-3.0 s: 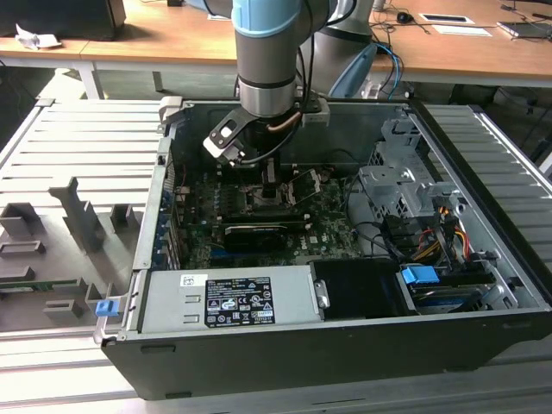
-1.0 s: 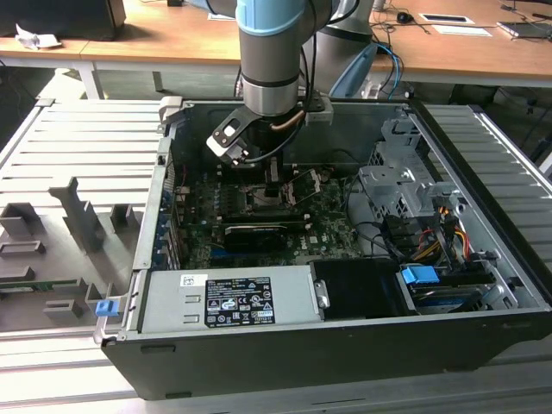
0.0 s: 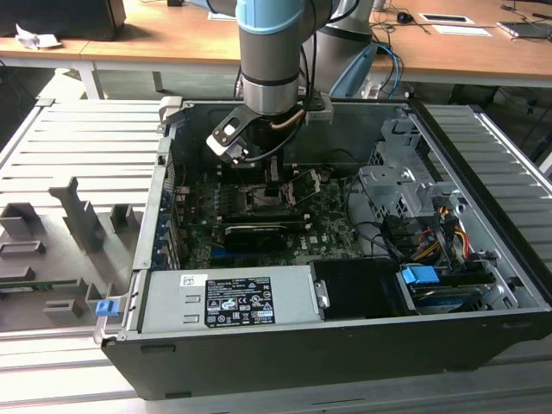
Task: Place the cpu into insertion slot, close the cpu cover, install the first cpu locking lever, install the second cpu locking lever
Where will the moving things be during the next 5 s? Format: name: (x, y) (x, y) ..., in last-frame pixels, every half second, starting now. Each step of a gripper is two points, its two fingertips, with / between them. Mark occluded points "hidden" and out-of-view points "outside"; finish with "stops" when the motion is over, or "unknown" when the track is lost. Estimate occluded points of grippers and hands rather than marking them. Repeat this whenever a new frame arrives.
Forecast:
gripper: (272, 197)/(272, 197) (272, 196)/(272, 195) (275, 195)/(275, 195) (275, 194)/(275, 194) (275, 192)/(275, 191) (277, 190)/(277, 189) (279, 188)/(279, 188) (280, 184)/(280, 183) stops

